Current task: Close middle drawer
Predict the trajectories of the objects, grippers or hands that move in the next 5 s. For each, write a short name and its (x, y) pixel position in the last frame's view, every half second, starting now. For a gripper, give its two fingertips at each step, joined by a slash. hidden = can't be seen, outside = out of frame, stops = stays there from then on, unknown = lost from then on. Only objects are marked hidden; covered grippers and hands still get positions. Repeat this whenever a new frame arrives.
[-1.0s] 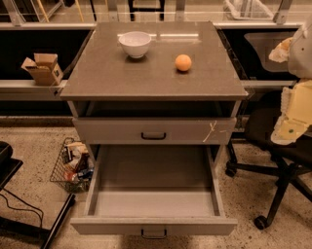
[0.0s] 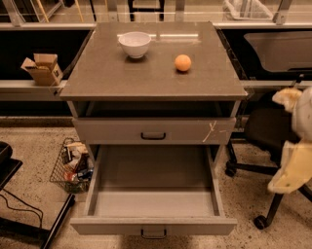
gray drawer with black handle: (154, 189) (154, 189) (154, 189) (154, 189) (154, 189) (154, 189) (154, 189) (154, 189) (154, 189) (154, 187) (154, 180)
robot gripper: (274, 98)/(271, 188) (267, 142)/(262, 226) (257, 178)/(253, 247) (250, 185)/(245, 247) (243, 193)/(237, 247) (231, 217)/(225, 247) outside outside (189, 244)/(188, 247) (187, 237)/(185, 242) (184, 226)/(183, 231)

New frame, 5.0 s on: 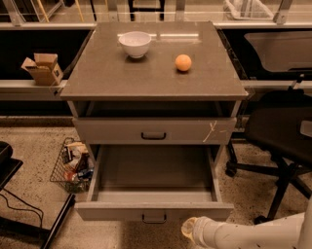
gray drawer with black handle: (154, 180) (154, 179) (154, 176) (154, 172) (155, 166) (155, 161) (155, 158) stops
robot gripper: (184, 226)/(183, 231) (183, 223)/(181, 227) (181, 216)/(179, 221) (183, 208)/(182, 213) (187, 196)/(185, 200) (190, 183)/(189, 188) (192, 178)/(191, 182) (192, 176)/(190, 184) (193, 172)/(190, 189) (196, 169)/(188, 197) (195, 174)/(190, 190)

